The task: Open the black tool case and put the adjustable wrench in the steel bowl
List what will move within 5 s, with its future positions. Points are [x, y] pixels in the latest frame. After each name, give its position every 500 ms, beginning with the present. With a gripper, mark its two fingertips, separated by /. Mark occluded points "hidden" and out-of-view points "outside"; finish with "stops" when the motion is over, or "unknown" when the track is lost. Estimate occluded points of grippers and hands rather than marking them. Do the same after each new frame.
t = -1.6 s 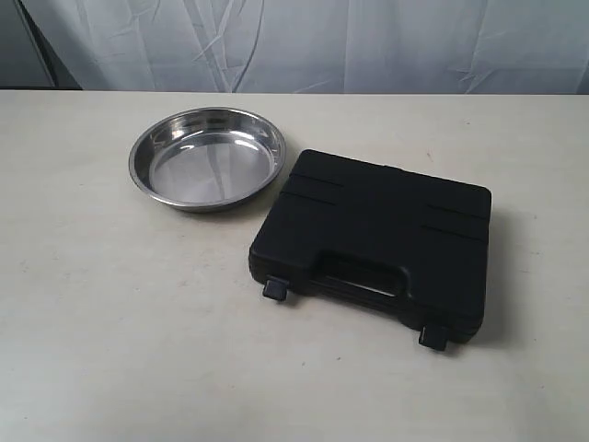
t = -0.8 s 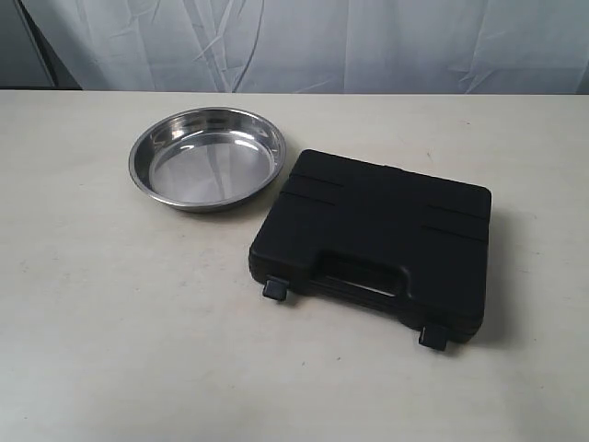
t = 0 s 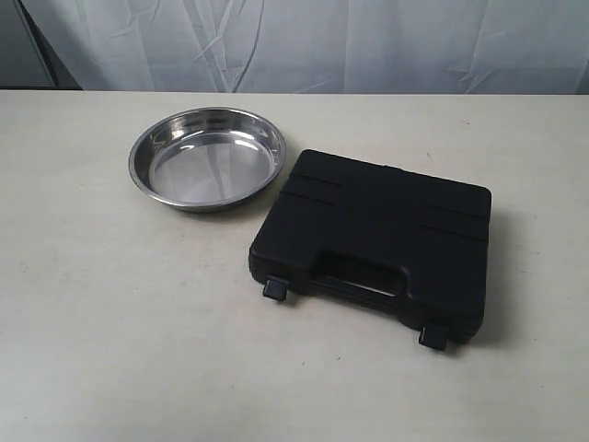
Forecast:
black tool case: [372, 244] [372, 244] [372, 244] [372, 244] [372, 244] [372, 245] [376, 253] [388, 268] [423, 272] [441, 275] [441, 278]
robot's right gripper: outside [579, 59]/[579, 59] [381, 276]/[381, 276] [338, 294]/[371, 270] [347, 311]/[373, 290] [352, 309]/[370, 292] [344, 282]/[362, 269] [334, 254]/[349, 246] [421, 206]/[435, 197] [410, 198]/[410, 198] [364, 273]/[378, 267]

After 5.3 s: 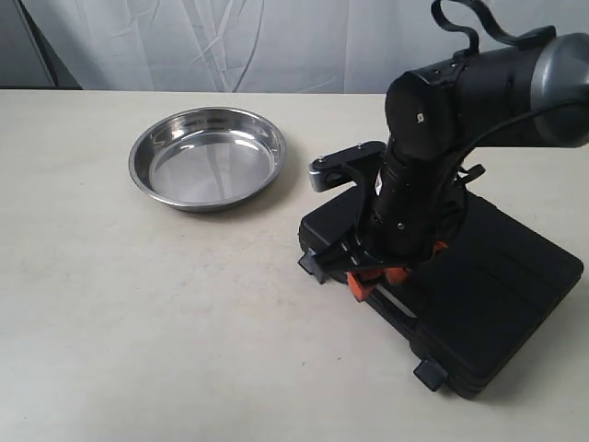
black tool case: [441, 278] [441, 278] [441, 278] [441, 278] [441, 278] [437, 280] [424, 283] [435, 266] [450, 251] [432, 263] [410, 281]
black-handled adjustable wrench: hidden hidden hidden hidden hidden hidden [412, 296] [417, 290] [421, 287] [387, 296] [350, 307]
robot's right gripper: [352, 296]/[389, 279] [364, 299]/[377, 292] [364, 283]/[365, 282] [344, 292]/[378, 275] [358, 306]/[378, 295] [355, 296]/[368, 289] [333, 260]/[348, 254] [420, 161]/[435, 156] [547, 91]/[560, 88] [572, 98]/[572, 98] [459, 168]/[459, 168]

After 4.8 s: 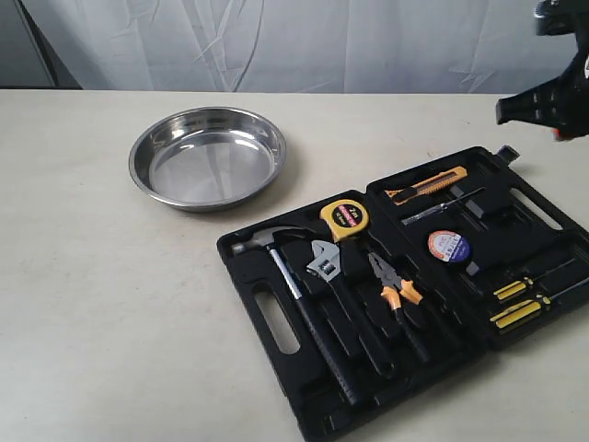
black-handled adjustable wrench: [350, 307] [350, 307] [350, 307] [350, 307] [352, 311] [352, 311] [351, 277] [303, 207] [228, 121] [210, 120] [211, 150]
robot's right gripper: [562, 128]/[562, 128] [319, 239]/[355, 224] [324, 291]/[359, 275] [325, 295]/[359, 280] [326, 315]/[361, 300] [334, 323]/[356, 314] [331, 290]/[351, 282] [292, 199]/[311, 191] [211, 121]/[227, 114] [193, 117]/[208, 111] [197, 135]/[212, 128]

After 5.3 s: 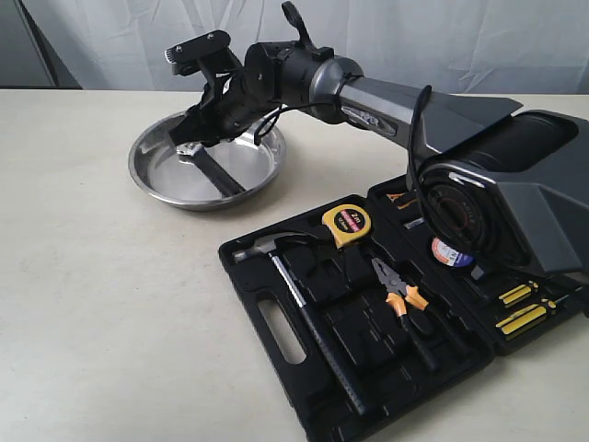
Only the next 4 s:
robot's right gripper: [193, 135]/[215, 125] [199, 130]/[202, 129] [219, 122]/[219, 122] [336, 184]/[336, 184] [406, 102]/[406, 102] outside outside outside outside

